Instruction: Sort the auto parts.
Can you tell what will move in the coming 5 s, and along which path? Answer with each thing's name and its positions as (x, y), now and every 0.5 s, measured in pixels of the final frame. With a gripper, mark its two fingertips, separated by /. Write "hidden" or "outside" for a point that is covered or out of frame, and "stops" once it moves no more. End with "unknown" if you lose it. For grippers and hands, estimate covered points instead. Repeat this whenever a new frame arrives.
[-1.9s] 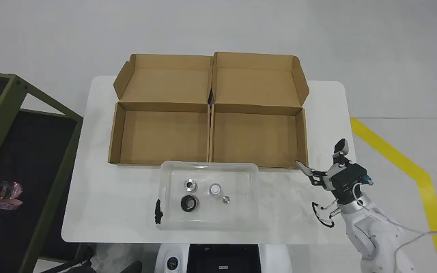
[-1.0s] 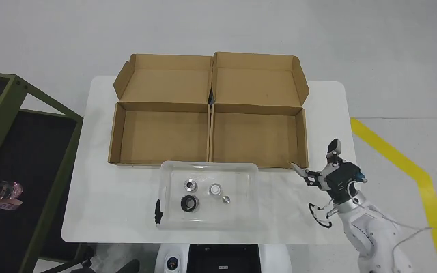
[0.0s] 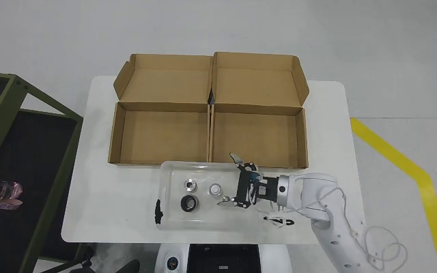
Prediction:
small white plastic bottle: (215, 190) (215, 190) (215, 190) (215, 190) (215, 187) (221, 168) (227, 149) (230, 135) (231, 126) stops
robot's right gripper: (219, 206)/(228, 156) (211, 219)/(215, 169) (211, 217)/(214, 172) (210, 199)/(211, 182) (206, 196)/(208, 181) (211, 181)/(213, 164) (222, 155)/(226, 138) (223, 138)/(228, 123) (223, 128)/(229, 116) (223, 128)/(228, 117) (218, 134)/(231, 109)

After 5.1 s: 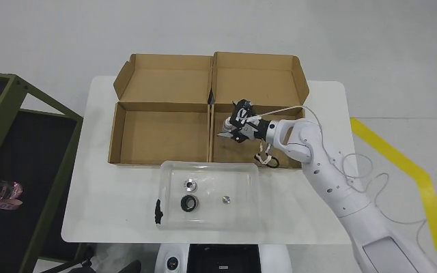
small silver metal part: (226, 200) (226, 200) (226, 200) hidden (226, 200) (226, 200) (226, 200) (224, 198) (220, 192) (215, 186) (221, 167)
robot's right gripper: (218, 137)/(233, 105) (220, 155)/(235, 108) (215, 190)/(222, 138) (217, 209)/(218, 158) (220, 218)/(218, 169) (224, 222)/(220, 176) (225, 220)/(220, 181) (223, 204)/(222, 196) (216, 200)/(215, 194) (210, 188)/(210, 181) (215, 168)/(215, 162)

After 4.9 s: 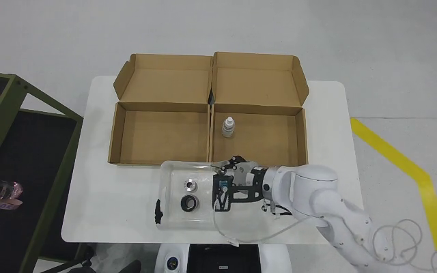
small silver metal part: (219, 171) (226, 151) (237, 142) hidden hidden hidden hidden (247, 133) stops
robot's right gripper: (215, 172)/(215, 165) (223, 153)/(225, 146) (235, 145)/(237, 139) (241, 136)/(243, 131) (242, 136)/(244, 131) (240, 138)/(244, 124) (243, 137)/(249, 119) (221, 166)/(224, 146) (199, 189)/(199, 166) (189, 194)/(187, 173) (188, 191)/(186, 173)

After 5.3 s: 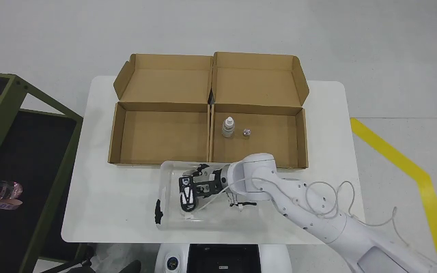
hollow silver metal cylinder: hidden hidden hidden hidden hidden (178, 179) (180, 165) (183, 143) (186, 130) hidden hidden
robot's right gripper: (189, 190)/(187, 172) (188, 194)/(186, 176) (188, 194)/(186, 176) (188, 193)/(186, 178) (183, 192)/(182, 179) (176, 190)/(174, 175) (174, 173)/(174, 157) (179, 150)/(181, 133) (181, 135)/(185, 120) (185, 128)/(189, 114) (184, 128)/(187, 115)

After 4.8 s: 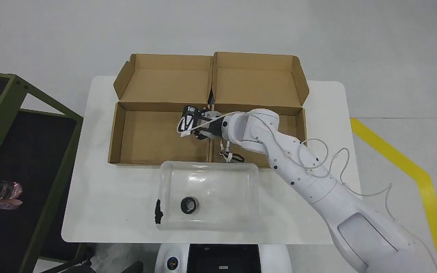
robot's right gripper: (184, 127)/(188, 114) (184, 128)/(187, 116) (186, 130)/(189, 119) (186, 132)/(190, 115) (174, 133)/(178, 111) (169, 159)/(171, 134) (169, 187)/(169, 160) (178, 210)/(176, 178) (186, 221)/(183, 187) (187, 220)/(183, 189) (180, 213)/(177, 193)

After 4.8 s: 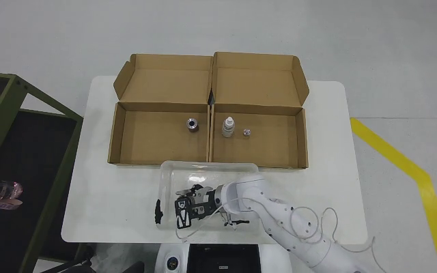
black bearing ring: (185, 204) (178, 199) (180, 187) (180, 174) (179, 160) (179, 152) hidden hidden hidden hidden hidden
robot's right gripper: (183, 215)/(180, 191) (177, 208)/(175, 187) (178, 197)/(177, 176) (178, 182)/(178, 159) (176, 170)/(178, 146) (175, 157)/(177, 134) (176, 149)/(179, 129) (178, 147)/(181, 128) (182, 150)/(185, 132) (184, 151)/(186, 134) (183, 150)/(185, 129)

